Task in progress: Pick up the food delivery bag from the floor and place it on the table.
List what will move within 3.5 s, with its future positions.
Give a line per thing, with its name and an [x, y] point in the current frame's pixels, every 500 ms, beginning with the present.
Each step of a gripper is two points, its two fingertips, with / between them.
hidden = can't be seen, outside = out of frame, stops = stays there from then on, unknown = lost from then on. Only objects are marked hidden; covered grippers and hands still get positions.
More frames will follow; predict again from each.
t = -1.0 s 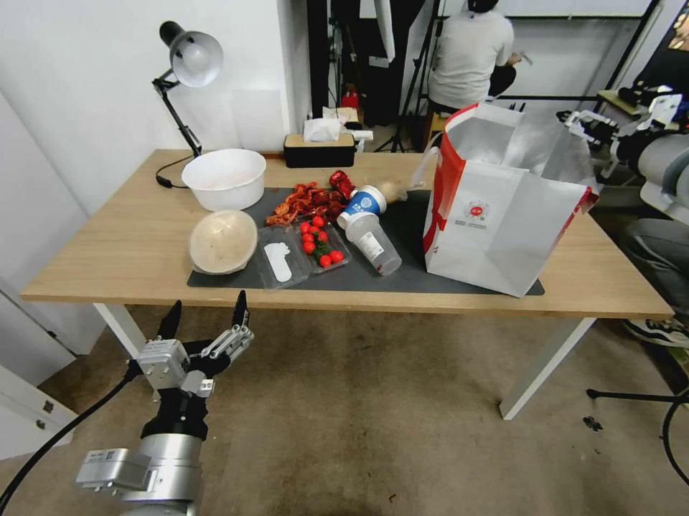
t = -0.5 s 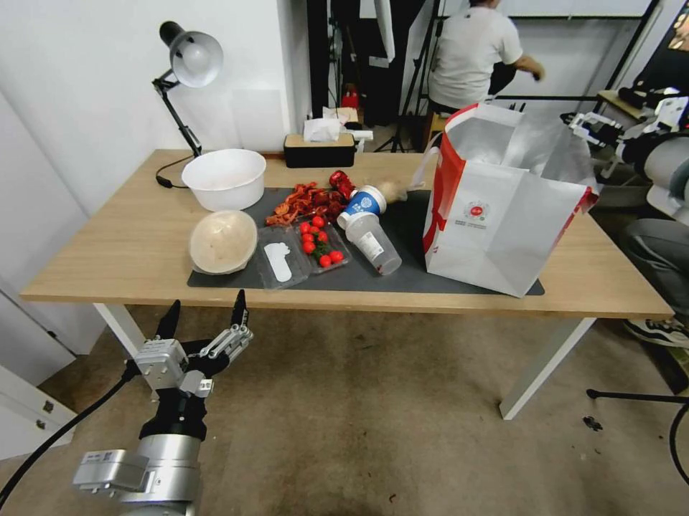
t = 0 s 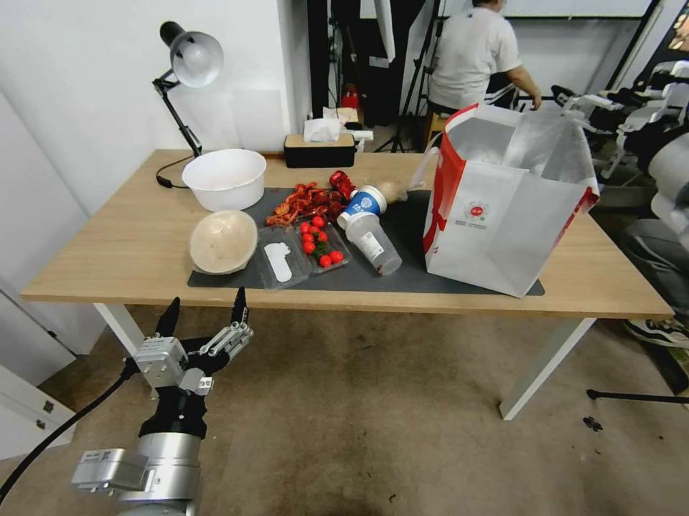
robot's left gripper: [181, 298]/[243, 288] [171, 295]/[235, 283] [176, 292]/[241, 282] [189, 293]/[253, 287] [194, 295]/[258, 290] [199, 299]/[262, 295] [208, 308]/[267, 304] [213, 312]/[271, 309]
robot's right gripper: [607, 91]/[552, 86] [575, 106]/[502, 125] [557, 168]/[480, 181] [559, 267]/[485, 263] [530, 293]/[462, 287] [504, 306]/[440, 302] [489, 316]/[428, 315] [490, 317]/[430, 315]

